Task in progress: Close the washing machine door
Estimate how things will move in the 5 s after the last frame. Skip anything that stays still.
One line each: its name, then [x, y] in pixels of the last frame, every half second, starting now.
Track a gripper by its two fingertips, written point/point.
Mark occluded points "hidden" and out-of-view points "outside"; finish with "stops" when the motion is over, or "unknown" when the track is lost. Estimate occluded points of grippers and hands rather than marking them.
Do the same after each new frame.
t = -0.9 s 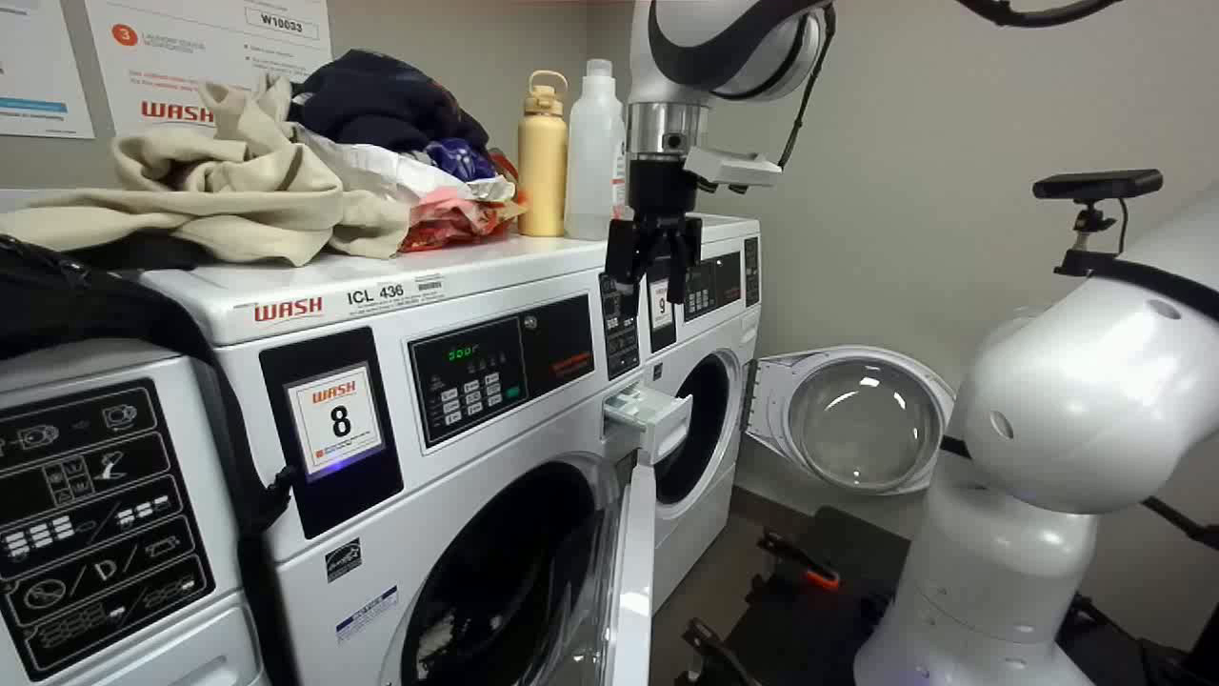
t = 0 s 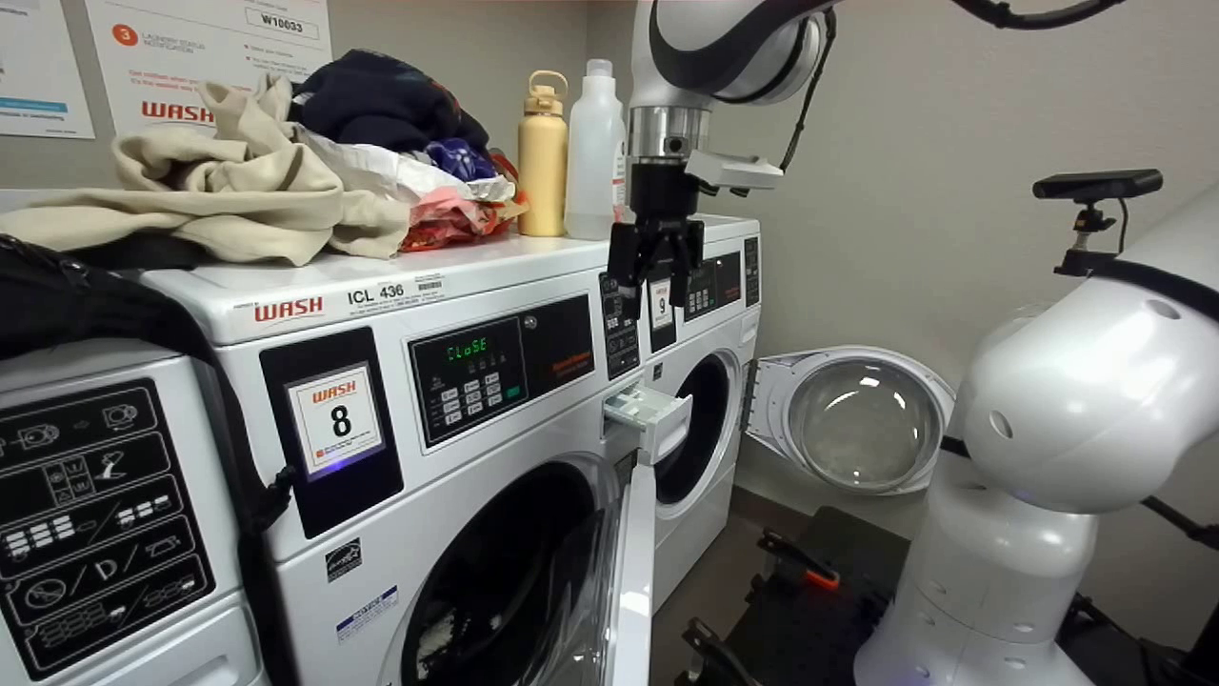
round white washing machine door: [608, 602] [608, 602] [608, 602] [608, 602] [608, 602] [597, 602] [583, 602] [546, 596] [521, 588] stops
gripper: [673, 306]/[631, 317] [721, 392]/[678, 406] [713, 408]/[667, 421] [713, 427]/[666, 441] [736, 493]/[688, 509] [744, 563]/[694, 577] [689, 620]/[637, 634] [585, 615]/[534, 635] [532, 608]/[483, 637] [534, 606]/[484, 634] [547, 597]/[495, 622]

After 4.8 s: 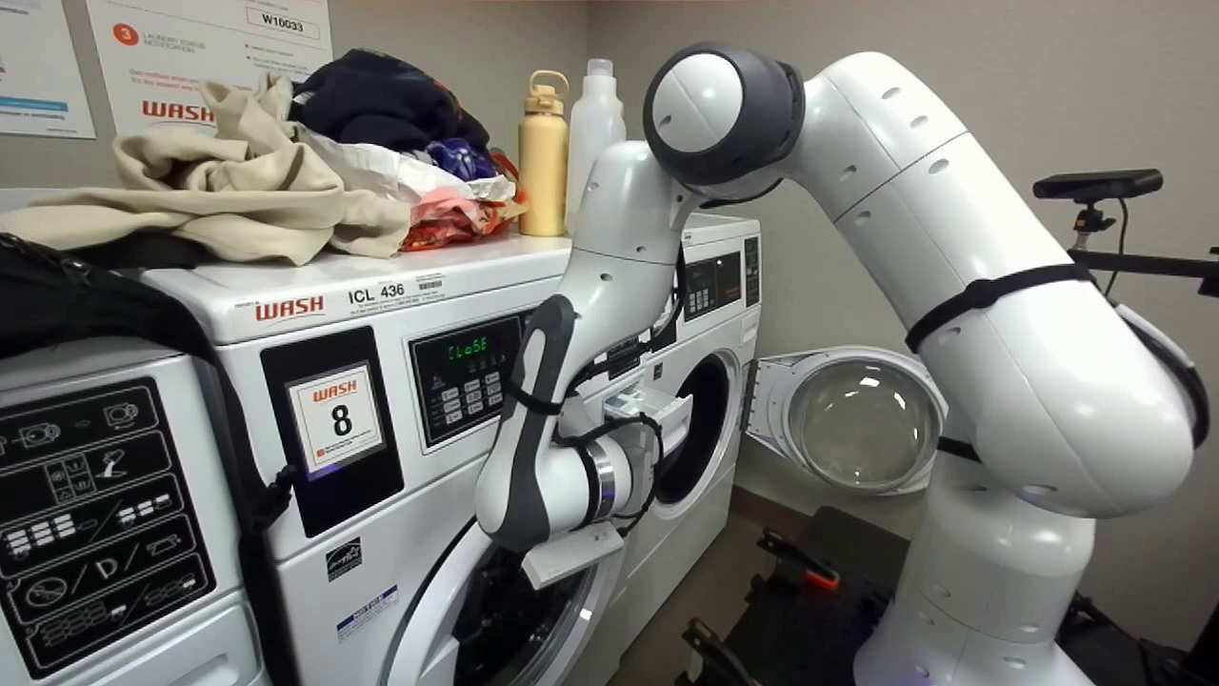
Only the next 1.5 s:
gripper: [545, 605]/[494, 631] [531, 567]/[476, 589] [527, 483]/[467, 499] [552, 370]/[492, 377]

